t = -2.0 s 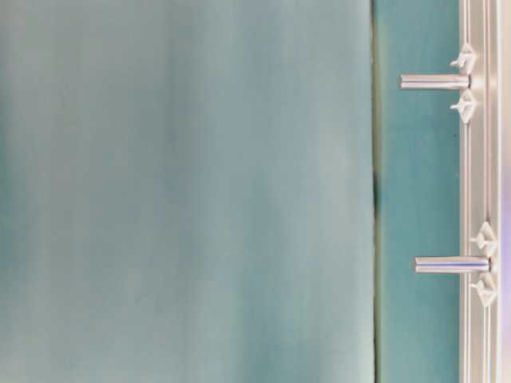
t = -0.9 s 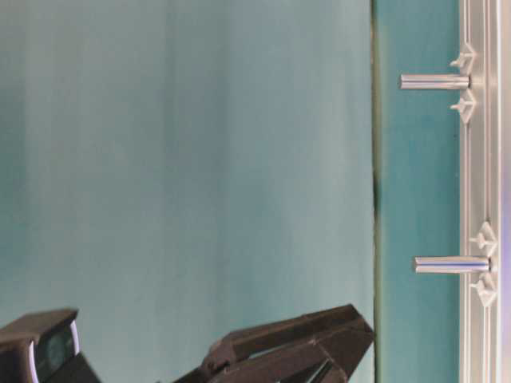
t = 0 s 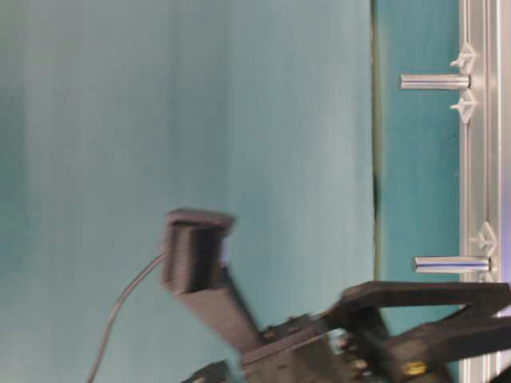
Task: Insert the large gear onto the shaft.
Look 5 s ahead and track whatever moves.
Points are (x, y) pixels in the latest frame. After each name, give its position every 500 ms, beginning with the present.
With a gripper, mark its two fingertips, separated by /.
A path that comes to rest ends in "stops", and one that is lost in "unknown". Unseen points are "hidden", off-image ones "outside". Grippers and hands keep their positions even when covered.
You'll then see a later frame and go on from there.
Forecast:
large blue gear: hidden hidden hidden hidden hidden hidden hidden (398, 102) (422, 77) (385, 73) (285, 50)
robot's left gripper: (490, 271)/outside outside outside outside outside outside (381, 175)/(428, 195) (295, 113)/(322, 109) (353, 56)/(394, 43) (313, 51)/(346, 38) (228, 29)/(245, 13)

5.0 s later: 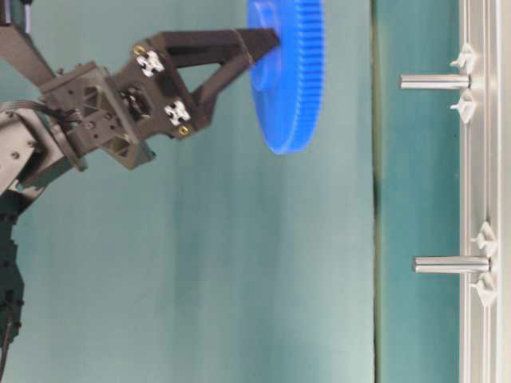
large blue gear: (285, 49) (365, 82) (398, 80) (404, 79) (402, 83) (401, 84) (401, 83) (402, 81) (403, 81) (443, 82) (456, 82)
robot's left gripper: (228, 29)/(245, 13) (305, 61)/(335, 52) (347, 61)/(385, 51) (344, 73)/(379, 62) (352, 94)/(387, 88) (340, 84)/(375, 75) (342, 75)/(376, 67) (343, 67)/(379, 59) (344, 67)/(380, 59) (315, 48)/(349, 37) (311, 41)/(344, 30)

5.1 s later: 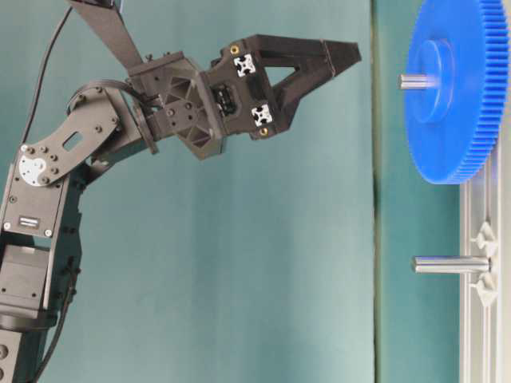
robot's left gripper: (312, 42)/(345, 32) (271, 85)/(295, 80) (339, 74)/(367, 60) (234, 76)/(245, 60) (298, 89)/(317, 71) (195, 149)/(199, 140) (193, 230)/(194, 232) (193, 292)/(194, 308) (185, 319)/(189, 347) (194, 338)/(200, 371) (203, 342)/(208, 374)

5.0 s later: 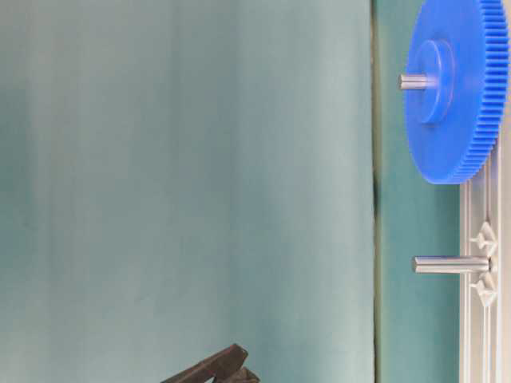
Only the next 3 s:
robot's left gripper: (203, 342)/(208, 374) (208, 343)/(210, 374) (205, 338)/(206, 367) (226, 336)/(231, 366) (238, 342)/(246, 373) (249, 358)/outside outside

